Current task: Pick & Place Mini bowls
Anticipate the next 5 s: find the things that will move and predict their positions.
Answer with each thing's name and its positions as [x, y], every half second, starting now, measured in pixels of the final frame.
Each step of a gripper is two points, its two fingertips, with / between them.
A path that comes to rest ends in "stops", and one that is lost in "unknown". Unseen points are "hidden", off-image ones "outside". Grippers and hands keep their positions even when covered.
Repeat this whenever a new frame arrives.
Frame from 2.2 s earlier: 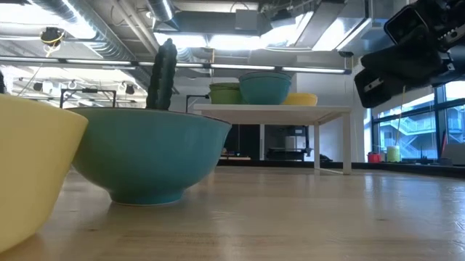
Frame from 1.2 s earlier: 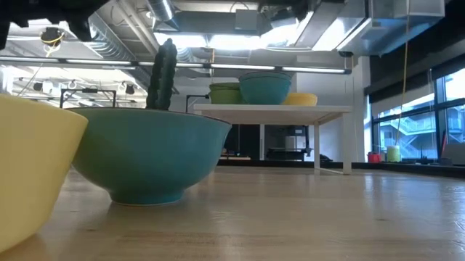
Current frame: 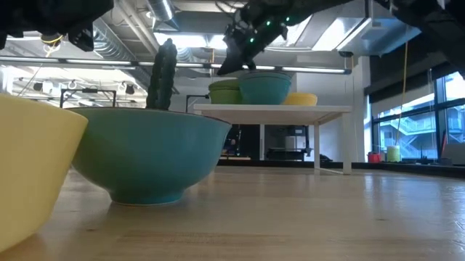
robot's left gripper: [111, 2]/[110, 2] outside outside outside outside outside outside outside outside outside [119, 6]/[119, 6]
robot's right gripper: [218, 68]/[219, 68] [235, 60]/[235, 60] [245, 70]/[245, 70] [249, 75]/[249, 75] [252, 85]/[252, 85] [233, 63]/[233, 63] [225, 33]/[225, 33] outside outside outside outside

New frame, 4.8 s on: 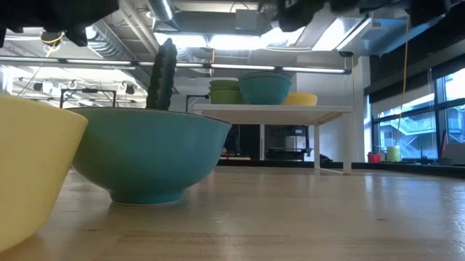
teal ceramic bowl: [147, 153] [147, 153] [147, 153] [147, 153] [147, 153] [147, 153] [147, 153] [147, 153] [168, 154] [189, 155] [217, 44]
robot's left gripper: [117, 4]/[117, 4] [121, 25]/[121, 24] [114, 4]/[113, 3] outside outside outside outside outside outside outside [64, 4]/[62, 3]
robot's right gripper: outside outside [234, 22]/[235, 47] [209, 2]/[214, 33] [223, 5]/[227, 34] [193, 26]/[207, 49] [177, 77]/[193, 97] [169, 79]/[186, 101] [164, 126]/[182, 142] [171, 143]/[175, 147] [204, 70]/[205, 73]

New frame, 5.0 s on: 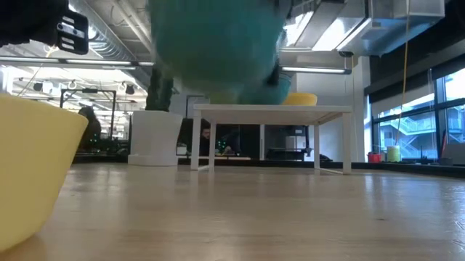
teal ceramic bowl: [217, 44] hidden hidden [288, 4] [278, 19] [267, 44] [263, 60] [265, 72] [267, 78] stops
robot's left gripper: [64, 4]/[62, 3] [77, 58]/[77, 58] [130, 20]/[130, 20] [125, 27]/[125, 27] [124, 28]/[124, 28] [120, 24]/[119, 24] [115, 20]/[114, 20] [110, 21]/[109, 20] stops
robot's right gripper: [204, 70]/[205, 73] outside outside [287, 8]/[287, 9] [277, 21]/[277, 22] [268, 47]/[269, 48] [267, 70]/[268, 70] [272, 81]/[272, 82] [271, 86]/[274, 88] [262, 70]/[270, 75] [267, 71]/[272, 73]

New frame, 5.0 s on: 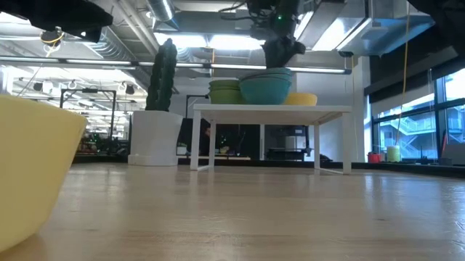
robot's right gripper: [267, 71]/[272, 73] [267, 71]/[268, 71] [264, 70]/[264, 70] [254, 55]/[254, 55] [253, 68]/[253, 68] [268, 43]/[268, 43] [279, 50]/[279, 50] [280, 62]/[280, 62] outside outside outside

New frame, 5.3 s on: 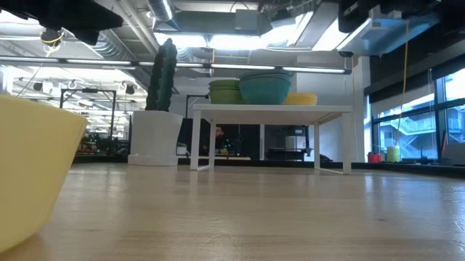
yellow mini bowl: [26, 170] [26, 170] [26, 170] [26, 170] [26, 170] [26, 170] [26, 170] [26, 170] [27, 170] [37, 171] [42, 171]
robot's left gripper: [120, 22]/[120, 22] [135, 43]/[135, 43] [127, 37]/[127, 37] [118, 24]/[117, 24] outside outside outside outside [69, 98]/outside [77, 133]/outside [106, 72]/[36, 48]

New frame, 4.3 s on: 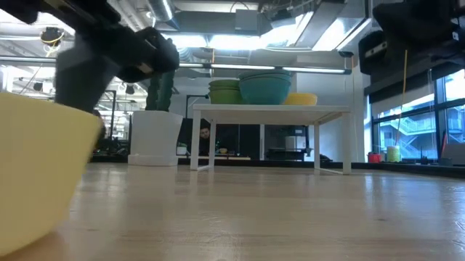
yellow mini bowl: [35, 170] [40, 171] [45, 172] [51, 172] [47, 145] [33, 28] [62, 4] [95, 18] [150, 32] [200, 6] [249, 4]
robot's left gripper: [65, 136]/outside [32, 79]/outside [111, 99]/[56, 90] [64, 161]/[23, 158] [82, 190]/[50, 191] [70, 38]/[69, 37] [93, 12]/[93, 12] [137, 42]/[137, 42] [162, 63]/[162, 63] [203, 22]/[203, 22] [244, 15]/[244, 15]
robot's right gripper: outside outside outside outside outside outside outside [353, 22]/[351, 23] [351, 15]/[350, 17] [350, 23]/[348, 24] [350, 24]/[349, 25]

